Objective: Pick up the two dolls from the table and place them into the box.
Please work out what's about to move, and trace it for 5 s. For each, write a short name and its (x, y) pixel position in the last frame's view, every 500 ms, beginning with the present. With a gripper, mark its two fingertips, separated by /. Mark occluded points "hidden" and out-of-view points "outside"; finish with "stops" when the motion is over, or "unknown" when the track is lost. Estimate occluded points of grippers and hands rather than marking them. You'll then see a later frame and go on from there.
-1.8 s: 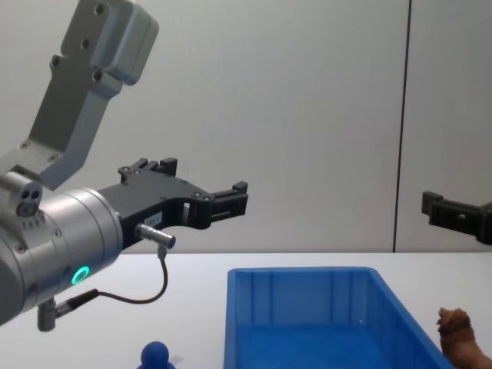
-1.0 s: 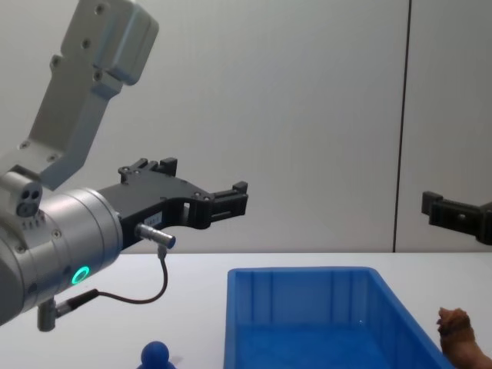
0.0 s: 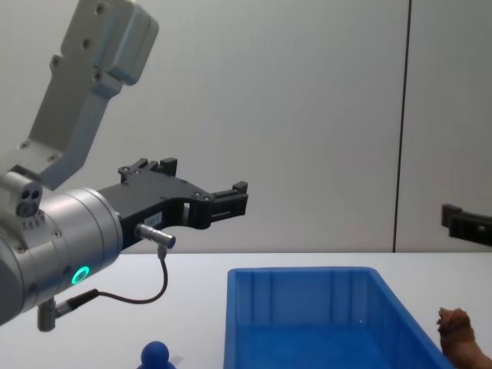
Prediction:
pink toy pig: hidden hidden hidden hidden hidden (480, 293) (427, 258) (349, 280) (258, 367) stops
right gripper: (447, 213)/(490, 198) (485, 256)/(490, 241) outside outside outside outside outside (362, 254)/(393, 242) (321, 263)/(375, 245) (357, 264)/(418, 247) (411, 293)/(459, 278)

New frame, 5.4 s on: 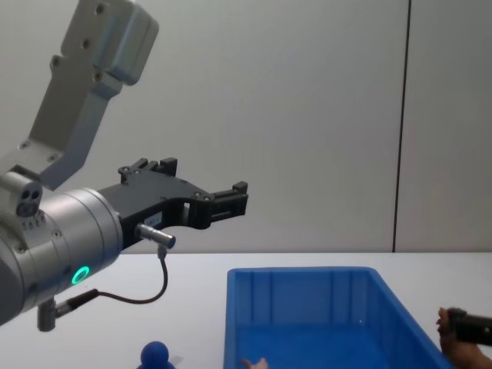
brown toy lion: (466, 346) (466, 346) (466, 346) (433, 304) (400, 261) (367, 219) (353, 266) (338, 314) (326, 351) stops
left gripper: (171, 165)/(241, 189) (171, 165)/(241, 189) (171, 165)/(241, 189) (171, 165)/(241, 189) (171, 165)/(241, 189) (171, 165)/(241, 189) (171, 165)/(241, 189) (171, 165)/(241, 189) (169, 167)/(240, 191) (158, 183)/(229, 206) (136, 226)/(208, 247)
right gripper: (454, 317)/(490, 302) outside outside outside outside (364, 244)/(385, 236) (379, 243)/(418, 234) (394, 242)/(451, 232) (410, 241)/(480, 230) (425, 241)/(490, 231) (429, 241)/(490, 231)

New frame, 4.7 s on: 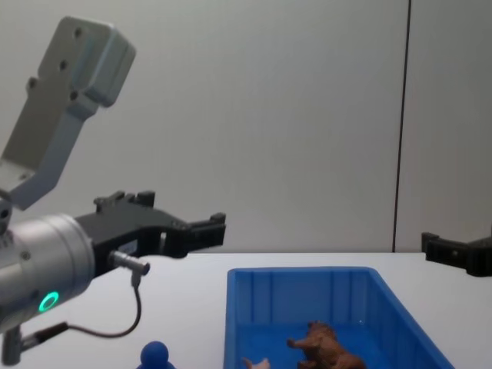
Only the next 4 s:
blue rubber duck: (156, 361) (156, 361) (156, 361) (156, 361) (156, 360) (160, 343) (182, 281) (234, 225) (287, 319)
left gripper: (148, 198)/(220, 220) (128, 244)/(200, 264) (128, 286)/(197, 307) (134, 322)/(190, 341) (140, 337)/(172, 349) (149, 322)/(170, 328) (172, 258)/(190, 263) (223, 200)/(239, 205) (273, 170)/(305, 182)

